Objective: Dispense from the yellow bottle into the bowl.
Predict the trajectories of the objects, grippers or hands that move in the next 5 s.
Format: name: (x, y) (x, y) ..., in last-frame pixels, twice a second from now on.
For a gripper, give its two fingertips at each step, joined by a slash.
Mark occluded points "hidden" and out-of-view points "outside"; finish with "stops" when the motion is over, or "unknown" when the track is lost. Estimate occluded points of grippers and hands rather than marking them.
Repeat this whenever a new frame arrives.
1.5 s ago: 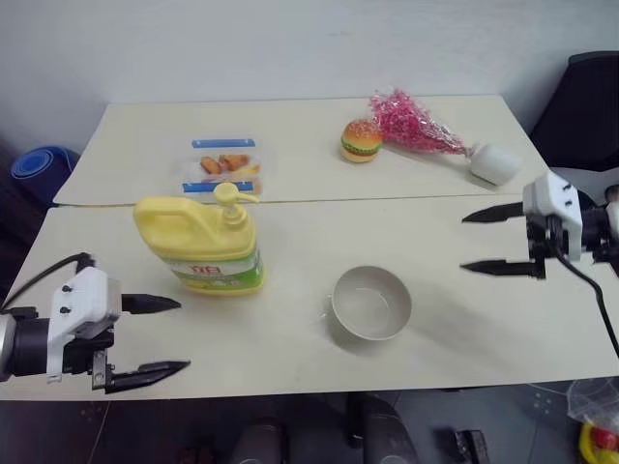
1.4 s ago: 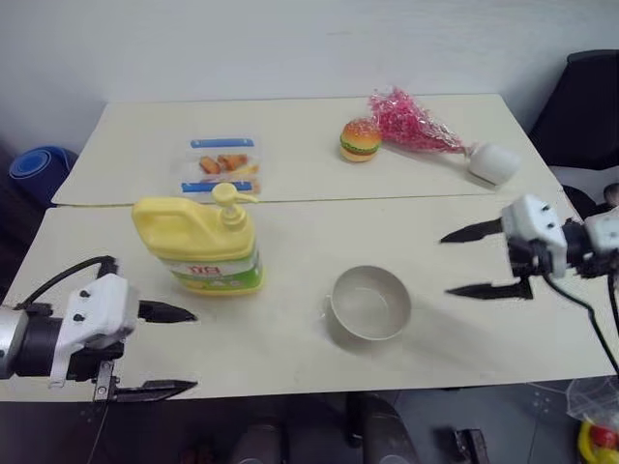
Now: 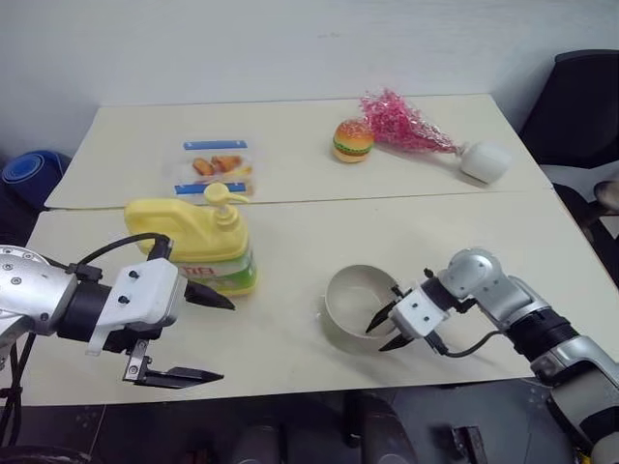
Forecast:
grey bowl: (364, 303) (359, 304) (310, 239) (287, 223) (273, 212) (262, 204) (261, 203) (259, 203) (258, 203) (269, 218) (268, 237)
yellow pump bottle: (196, 244) (196, 244) (196, 244) (192, 245) (187, 246) (183, 247) (183, 247) (183, 247) (180, 248) stops
left gripper: (235, 308)/(224, 376) (239, 298)/(229, 365) (210, 159)/(219, 207) (201, 158)/(209, 181) (206, 175)/(211, 188) (210, 187)/(211, 193) (205, 180)/(205, 185) (226, 169)/(226, 174) (231, 179)/(231, 184) (233, 184)/(233, 188) (232, 185)/(232, 190)
right gripper: (366, 333)/(378, 351) (369, 336)/(372, 343) (323, 266)/(320, 280) (300, 249)/(298, 265) (288, 240)/(286, 255) (277, 232)/(276, 247) (277, 230)/(276, 246) (276, 230)/(275, 246) (275, 231)/(274, 246) (288, 251)/(290, 264) (290, 271)/(293, 284)

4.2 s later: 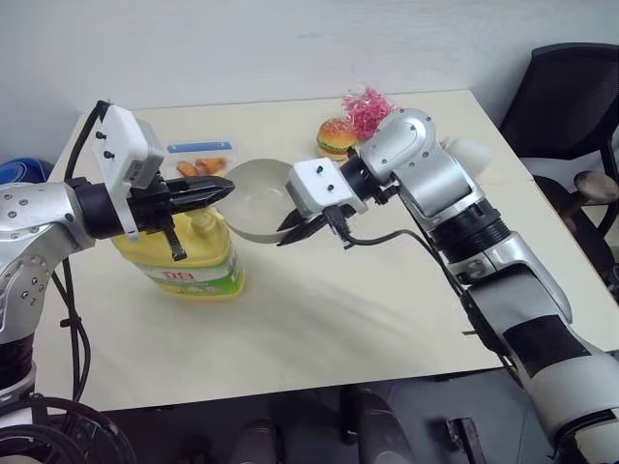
grey bowl: (257, 201) (277, 229) (263, 242) (250, 248) (244, 250) (251, 245) (258, 247) (256, 250) (253, 252) (254, 251) (274, 241)
left gripper: (234, 184)/(234, 188) (232, 184)/(232, 188) (232, 186)/(232, 190) (230, 188)/(230, 193) (229, 188)/(229, 192) (215, 167)/(214, 172) (189, 156)/(190, 161) (190, 178)/(193, 186) (196, 178)/(199, 189) (195, 179)/(199, 192) (185, 172)/(193, 195)
right gripper: (277, 232)/(276, 246) (296, 264)/(300, 276) (286, 276)/(289, 289) (277, 282)/(280, 296) (271, 283)/(274, 297) (276, 280)/(279, 293) (282, 281)/(285, 293) (281, 284)/(285, 297) (277, 286)/(281, 299) (278, 285)/(281, 298) (293, 274)/(294, 287)

